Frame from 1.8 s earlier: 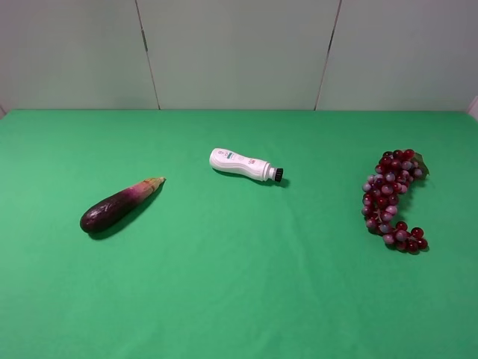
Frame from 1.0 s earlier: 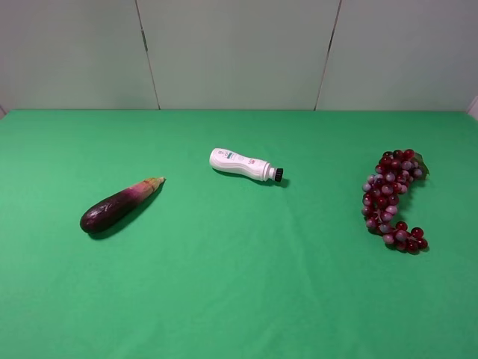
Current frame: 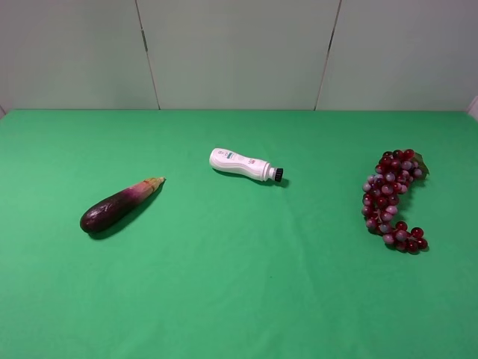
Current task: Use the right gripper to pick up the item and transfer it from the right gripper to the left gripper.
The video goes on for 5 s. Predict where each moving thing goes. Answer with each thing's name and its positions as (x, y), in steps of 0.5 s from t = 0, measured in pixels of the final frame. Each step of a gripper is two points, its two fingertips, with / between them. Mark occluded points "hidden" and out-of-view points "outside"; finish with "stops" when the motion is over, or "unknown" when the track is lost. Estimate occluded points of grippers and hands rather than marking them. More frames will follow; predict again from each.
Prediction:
bunch of red grapes: (391, 200) (391, 200) (391, 200) (391, 200) (394, 202) (401, 199) (406, 191) (386, 165) (317, 134) (282, 140) (251, 146)
right gripper: outside outside (370, 172)/(428, 175) (357, 193)/(410, 193) (367, 203)/(398, 202) (381, 195)/(396, 196) (387, 181)/(402, 184) (358, 149)/(380, 159) (298, 135)/(312, 146) (267, 137)/(278, 158) (241, 140)/(249, 168)

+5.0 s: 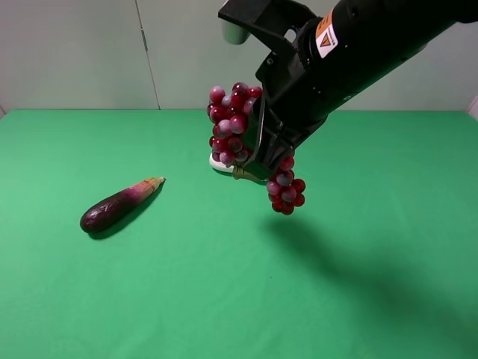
bunch of red grapes: (251, 146) (248, 155) (246, 163) (245, 169) (241, 168) (237, 168) (235, 167) (234, 166) (233, 171) (232, 176) (232, 181)
left gripper: outside outside outside (138, 128)/(143, 205) (167, 117)/(173, 184) (190, 126)/(198, 190) (198, 126)/(206, 193) (220, 132)/(232, 201) (225, 146)/(234, 199) (229, 159)/(236, 197) (233, 171)/(238, 194)
right gripper: (241, 140)/(249, 168) (242, 143)/(248, 169) (242, 147)/(247, 171) (243, 149)/(246, 171) (240, 148)/(244, 171) (236, 148)/(240, 170) (234, 146)/(238, 170) (234, 145)/(238, 169) (239, 148)/(238, 177) (244, 151)/(238, 184) (250, 152)/(238, 192)

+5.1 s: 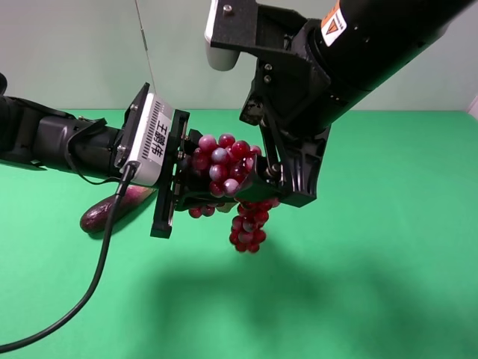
right gripper: (250, 150)/(237, 194) (272, 139)/(255, 175) (317, 110)/(305, 132) (393, 121)/(381, 137) (433, 127)/(420, 139) outside outside outside outside outside outside

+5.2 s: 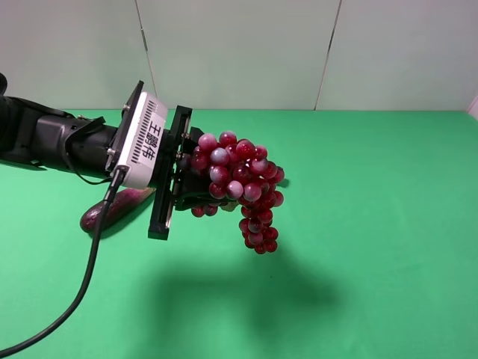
bunch of red grapes: (239, 184) (239, 184) (239, 184) (233, 160) (203, 125) (153, 113) (109, 98) (109, 121) (109, 145) (110, 155) (111, 158)
left gripper: (235, 171)/(239, 194) (235, 171)/(239, 194) (235, 171)/(239, 194) (227, 146)/(233, 169) (198, 109)/(206, 130) (153, 103)/(166, 117) (116, 98)/(134, 105) (116, 120)/(135, 126) (117, 142)/(136, 148) (110, 147)/(137, 154) (99, 142)/(137, 149)

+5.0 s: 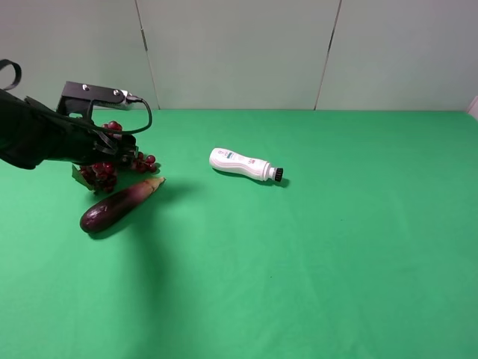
left gripper: (100, 145)/(138, 152) (91, 112)/(127, 117) (78, 105)/(108, 109) (57, 148)/(53, 157) outside outside outside outside outside outside outside

